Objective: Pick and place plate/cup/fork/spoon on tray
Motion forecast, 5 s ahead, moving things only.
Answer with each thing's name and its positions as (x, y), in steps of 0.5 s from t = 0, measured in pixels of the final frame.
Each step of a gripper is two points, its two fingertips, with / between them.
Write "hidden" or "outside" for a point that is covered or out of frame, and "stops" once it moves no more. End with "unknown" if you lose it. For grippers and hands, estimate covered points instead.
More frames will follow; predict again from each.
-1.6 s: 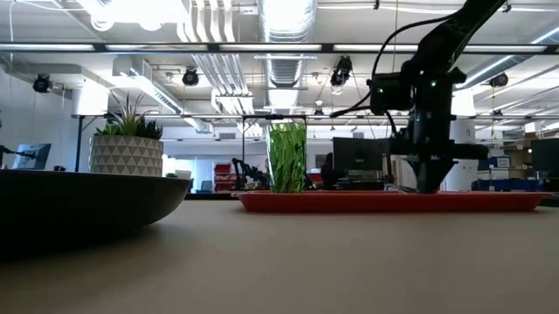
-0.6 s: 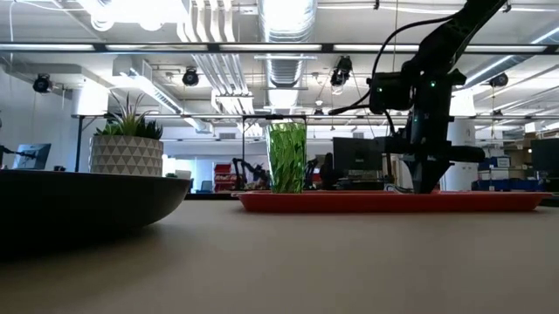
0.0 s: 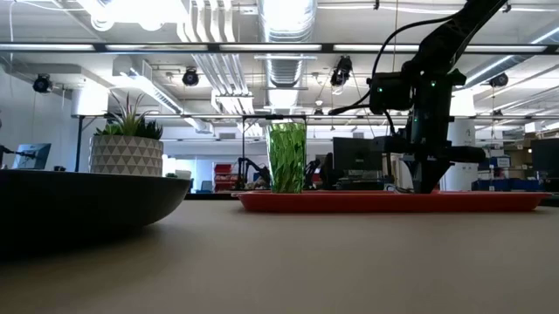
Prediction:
black plate: (66, 208) (66, 208) (66, 208) (66, 208) (66, 208) (66, 208) (66, 208) (69, 208) (71, 208) (79, 218) (170, 136)
robot's right gripper: (413, 206)/(413, 206) (410, 206)/(416, 207) (377, 173)/(382, 175) (290, 44)/(293, 52) (213, 107)/(227, 130) (128, 90)/(150, 128) (170, 98)/(190, 130) (164, 161)/(187, 187) (155, 175)/(175, 195) (147, 188)/(147, 188) (268, 96)/(268, 96)

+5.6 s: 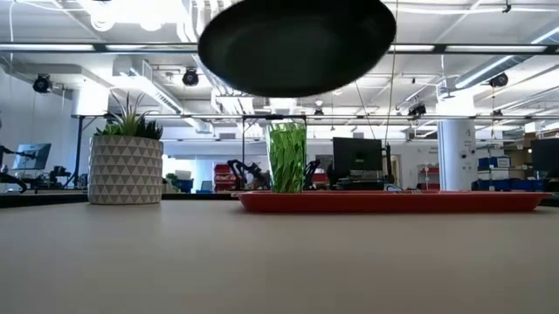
black plate: (297, 44) (358, 130) (361, 134) (352, 118) (324, 71) (202, 88) (122, 171) (122, 201) (137, 216) (157, 190) (179, 153)
robot's right gripper: (364, 26)/(364, 26) (402, 94)/(402, 94) (409, 101)/(409, 101) (410, 109)/(410, 109) (393, 68)/(393, 68) (327, 63)/(327, 63) (221, 113)/(221, 113) (239, 171)/(239, 171) (256, 191)/(256, 191) (291, 211)/(291, 211) (282, 209)/(290, 214)

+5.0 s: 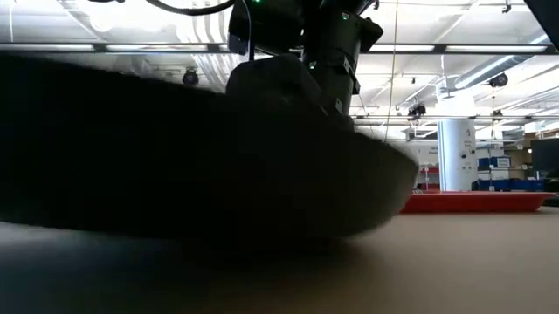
black plate: (179, 153) (166, 215) stops
green patterned glass cup: hidden (286, 160) (286, 160) (286, 160) (286, 160) (286, 160) (286, 160) (291, 157) (290, 154) (294, 153) (300, 154)
robot's right gripper: (282, 209)/(290, 214) (243, 145)/(256, 158) (284, 88)/(292, 91) (310, 81)/(317, 84) (300, 97)/(307, 101) (303, 123)/(309, 126) (302, 139)/(309, 142) (304, 154)/(304, 154) (302, 146)/(302, 146) (315, 150)/(315, 150) (318, 150)/(318, 150)

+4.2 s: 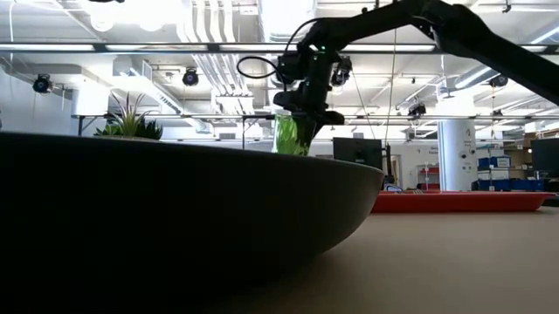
green patterned glass cup: (290, 153) (296, 153) (302, 154) (311, 158) (318, 161) (311, 161) stops
robot's right gripper: (305, 147)/(305, 147) (323, 151)/(323, 151) (315, 149)/(315, 149) (331, 161)/(331, 161) (331, 156)/(331, 156) (325, 149)/(326, 150) (323, 140)/(325, 141) (319, 91)/(321, 93) (311, 8)/(312, 12) (300, 51)/(302, 55) (287, 140)/(289, 143)

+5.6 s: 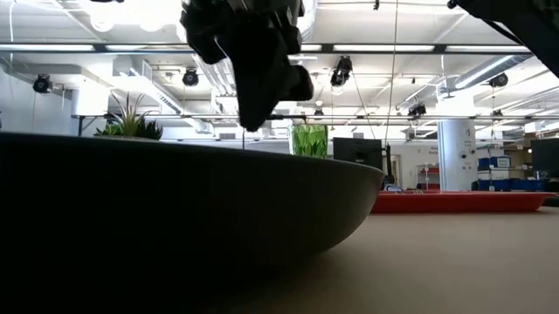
black plate: (166, 215) (166, 215) (166, 215) (166, 215) (166, 215) (166, 215) (166, 215) (166, 215) (183, 205) (268, 158) (354, 111)
robot's left gripper: (122, 3)/outside (122, 2)/outside (126, 6)/outside (162, 11)/outside (194, 18)/outside (201, 126)/(202, 113) (166, 153)/(167, 142) (156, 168)/(157, 150) (131, 211)/(132, 199) (131, 208)/(131, 207) (262, 126)/(262, 126)
robot's right gripper: (248, 104)/(251, 108) outside outside outside outside outside outside outside outside stops

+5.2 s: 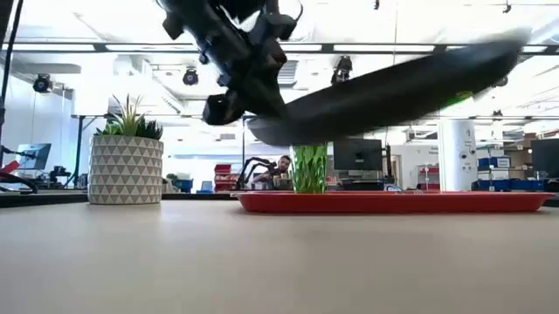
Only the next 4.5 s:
black plate: (388, 92) (353, 122) (358, 157) (354, 161) (350, 166) (354, 167) (354, 169) (357, 177) (348, 177) (341, 177)
robot's left gripper: (288, 114)/(288, 114) (284, 129)/(284, 129) (289, 160)/(289, 160) (290, 160)/(290, 160) (290, 174)/(290, 174) (292, 175)/(292, 175) (291, 175)/(292, 174) (293, 168)/(296, 165) (287, 165)/(290, 162) (280, 170)/(283, 167)

